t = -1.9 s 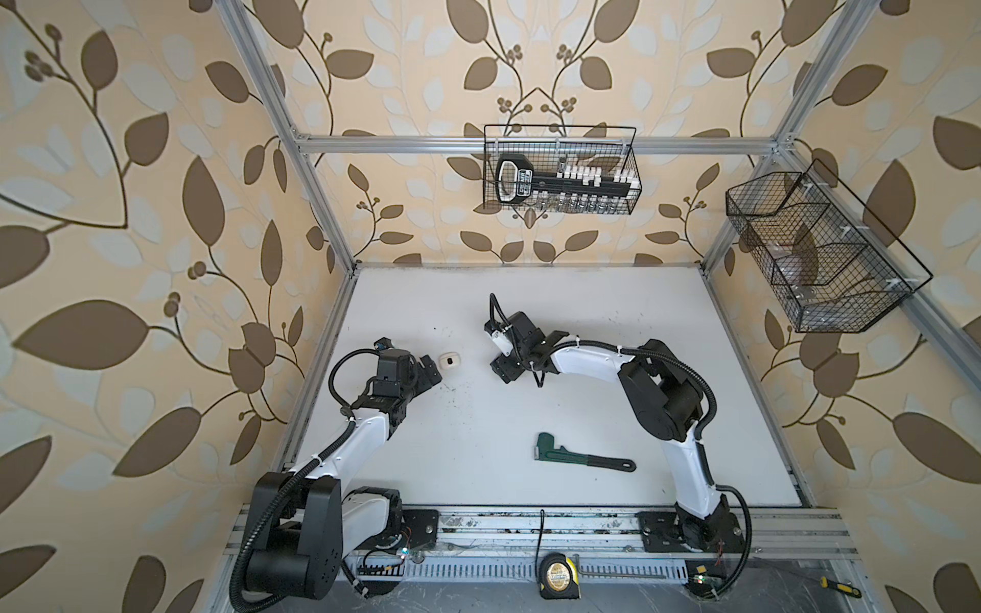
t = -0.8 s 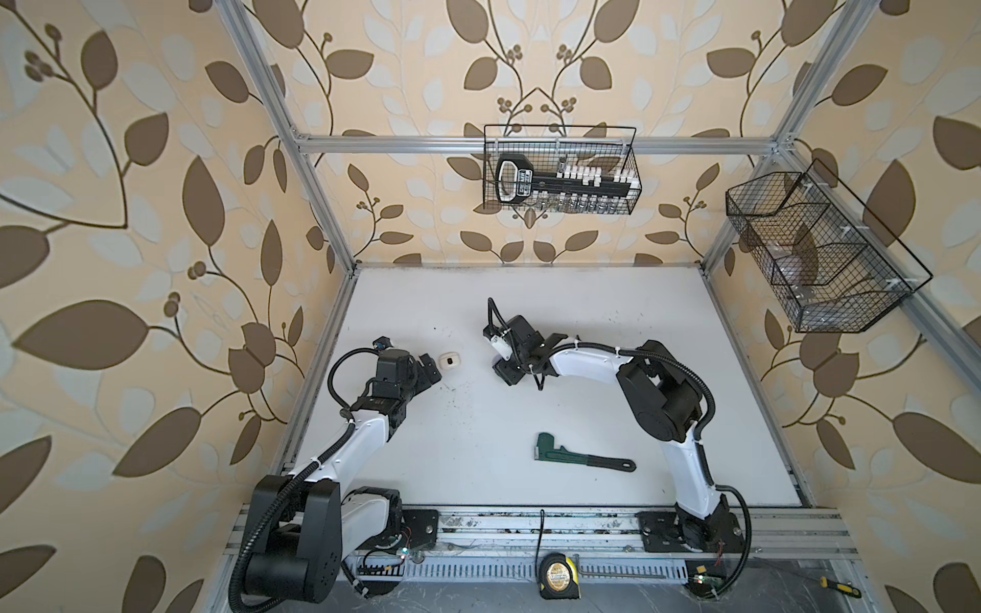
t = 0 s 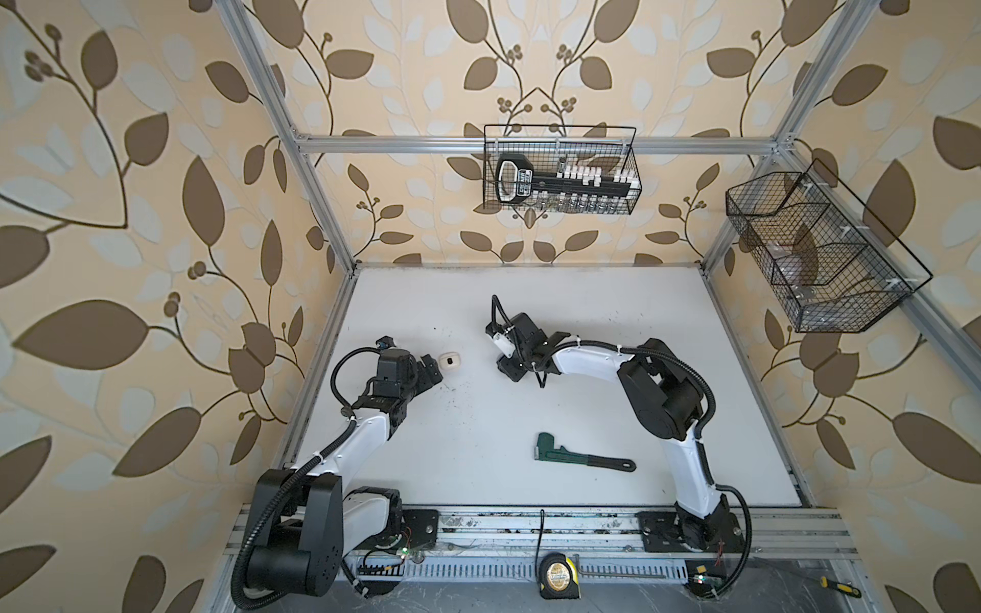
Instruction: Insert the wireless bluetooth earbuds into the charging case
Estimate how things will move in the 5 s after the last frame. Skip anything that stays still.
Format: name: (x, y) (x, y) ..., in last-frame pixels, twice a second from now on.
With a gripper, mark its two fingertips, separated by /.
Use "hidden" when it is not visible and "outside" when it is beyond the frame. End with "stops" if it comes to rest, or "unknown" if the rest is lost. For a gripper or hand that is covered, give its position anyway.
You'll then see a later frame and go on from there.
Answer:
purple charging case: hidden (523, 348) (524, 351) (521, 357) (518, 360) (513, 363) (512, 365) (511, 366) (512, 367) (511, 385) (513, 398)
robot's left gripper: (404, 379)/(435, 363) (441, 321)/(466, 319) (488, 346)/(504, 362) (492, 349)/(505, 364) (501, 357)/(511, 371) (504, 361)/(512, 374) (506, 364)/(514, 377) (510, 369)/(516, 378) (511, 371)/(514, 376) (509, 389)/(511, 396) (515, 398)/(516, 407)
robot's right gripper: (501, 367)/(512, 356) (518, 357)/(530, 342) (518, 360)/(530, 344) (514, 366)/(526, 348) (510, 371)/(522, 352) (507, 374)/(517, 356) (506, 375)/(517, 357) (505, 378)/(515, 360) (505, 380)/(516, 359) (533, 405)/(550, 374) (527, 408)/(541, 378)

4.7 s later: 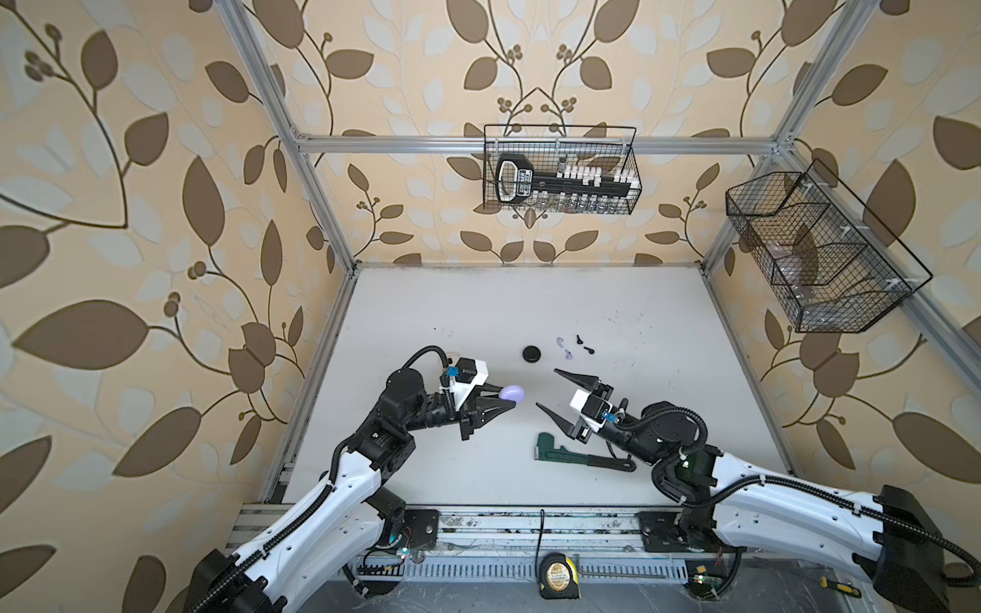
purple charging case: (510, 394) (514, 400) (515, 406) (516, 409) (515, 405) (514, 398) (515, 387) (516, 376) (516, 366) (509, 366) (506, 368)
robot's left gripper: (511, 394)/(514, 402) (517, 402)/(518, 411) (516, 408)/(518, 416) (516, 408)/(517, 417) (515, 406)/(516, 415) (514, 403)/(516, 412) (513, 399)/(515, 408) (515, 378)/(519, 386) (516, 370)/(520, 377) (508, 369)/(511, 377) (506, 371)/(510, 379)
robot's right gripper: (537, 404)/(553, 373) (524, 405)/(537, 377) (516, 399)/(529, 372) (521, 394)/(535, 366) (514, 410)/(525, 381) (523, 395)/(536, 370) (525, 390)/(539, 367) (568, 357)/(589, 340) (569, 352)/(589, 347) (563, 357)/(580, 353) (565, 355)/(578, 353)

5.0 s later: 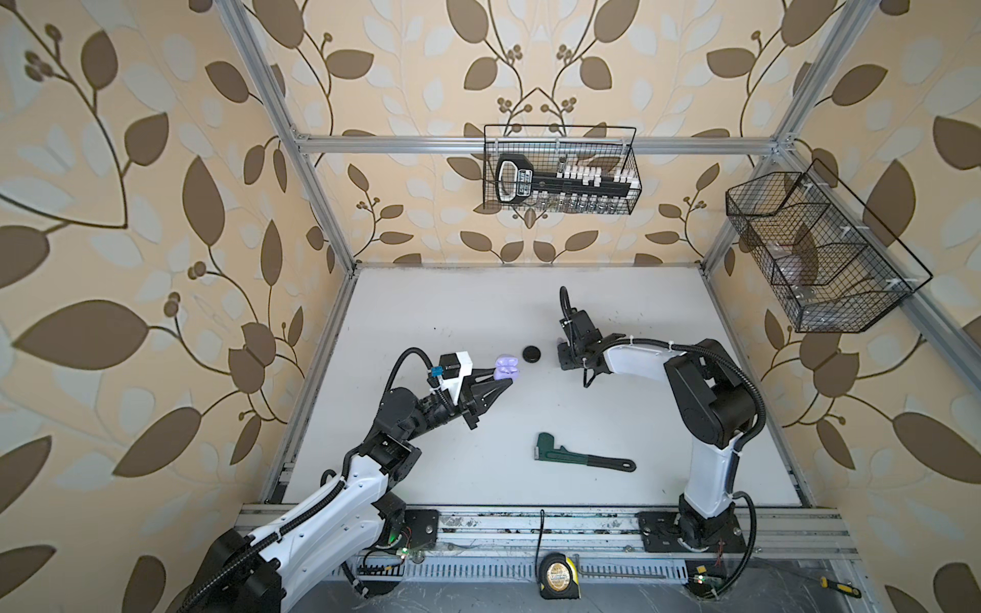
robot's right gripper: (565, 355)/(578, 353) (567, 354)/(570, 354) (552, 382)/(555, 381) (541, 408)/(551, 403) (554, 416)/(568, 410) (557, 414)/(571, 409) (548, 404)/(561, 399) (546, 399)/(563, 393) (543, 410)/(557, 402) (543, 405)/(552, 400) (541, 406)/(549, 402)

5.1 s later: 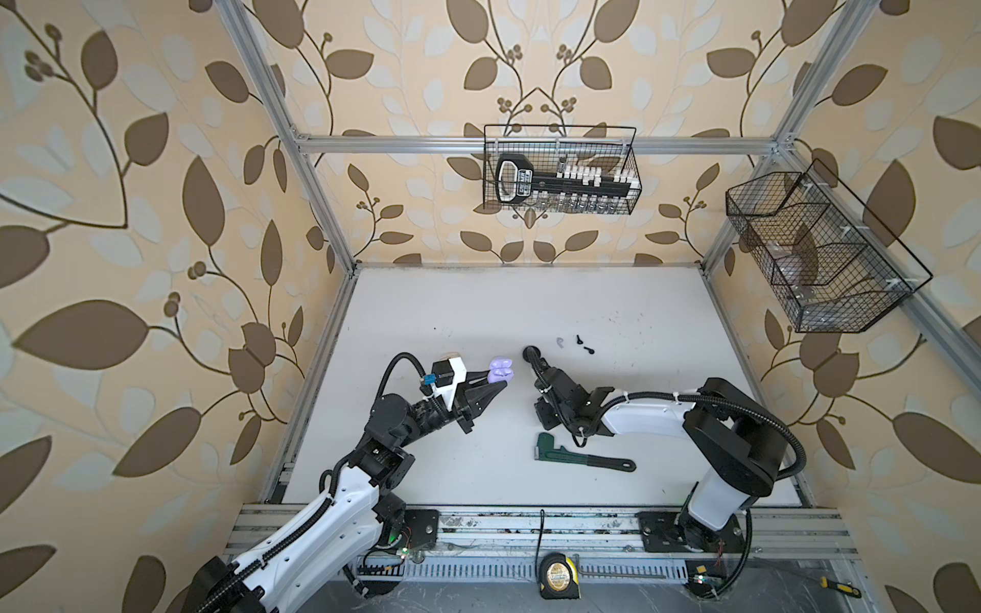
robot's right gripper: (542, 405)/(548, 402) (542, 404)/(547, 401) (549, 389)/(554, 386) (557, 358)/(564, 357) (522, 359)/(527, 358) (504, 360)/(509, 358) (501, 361)/(505, 359) (497, 362)/(501, 361) (494, 365)/(499, 363) (491, 370)/(496, 368) (498, 372)/(514, 366)

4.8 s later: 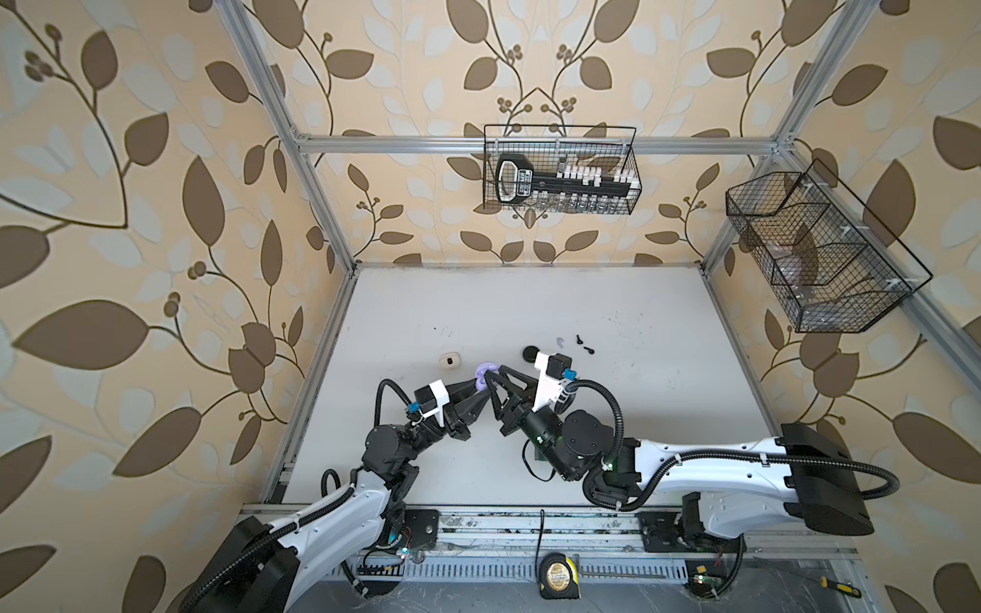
purple charging case: (486, 375) (482, 384) (479, 391) (480, 389) (480, 389) (480, 389) (478, 389) (478, 391) (493, 387) (513, 378) (528, 377)
purple earbud: hidden hidden (482, 394) (483, 392) (483, 392) (483, 392) (481, 393) (481, 394) (496, 390) (516, 381) (530, 380)
robot's left gripper: (489, 378)/(494, 386) (486, 384)/(491, 393) (480, 393)/(485, 402) (481, 392)/(486, 401) (481, 392)/(486, 401) (481, 392)/(486, 401) (480, 392)/(485, 401) (480, 392)/(485, 401) (493, 390)/(498, 398) (512, 379)/(516, 386) (534, 377)/(538, 384)
robot's right gripper: (487, 373)/(499, 369) (545, 351)/(563, 345) (571, 332)/(592, 333) (549, 331)/(567, 327) (555, 343)/(570, 339) (559, 341)/(570, 338) (558, 340)/(565, 339) (558, 342)/(563, 341) (563, 347)/(568, 347) stops

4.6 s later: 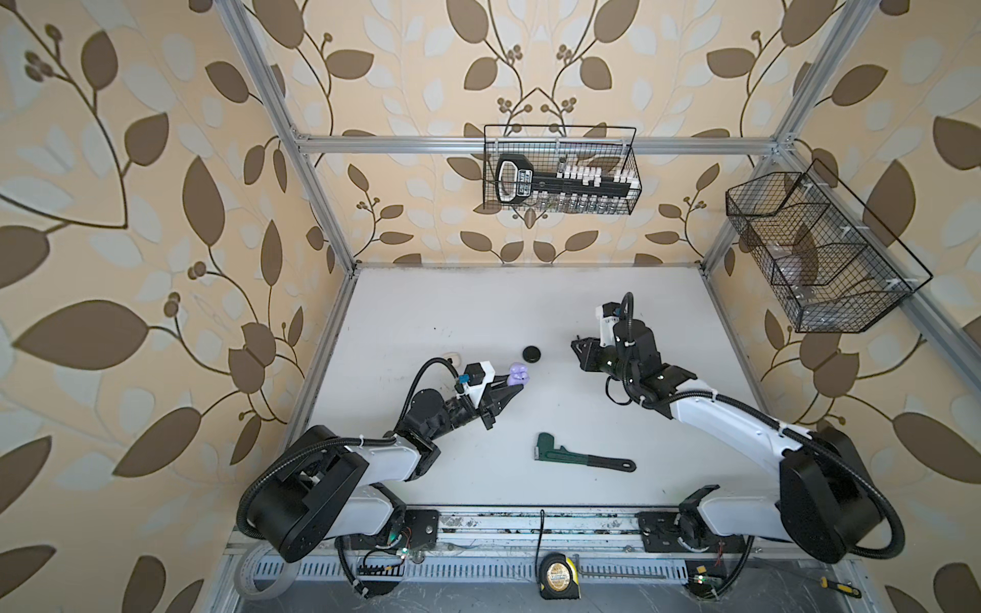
purple charging case: (517, 375) (530, 378) (544, 380) stops
purple earbud: (520, 379) (533, 381) (546, 383) stops
robot's left gripper: (518, 378)/(522, 385) (538, 379)/(542, 386) (544, 381)/(548, 389) (543, 376)/(547, 383) (542, 377)/(547, 384) (540, 378)/(545, 386) stops
robot's right gripper: (572, 344)/(577, 344) (566, 353)/(571, 353) (550, 363)/(554, 363) (552, 367)/(555, 367) (549, 369)/(552, 369) (543, 373)/(546, 373) (543, 374)/(546, 374) (542, 378)/(545, 378) stops

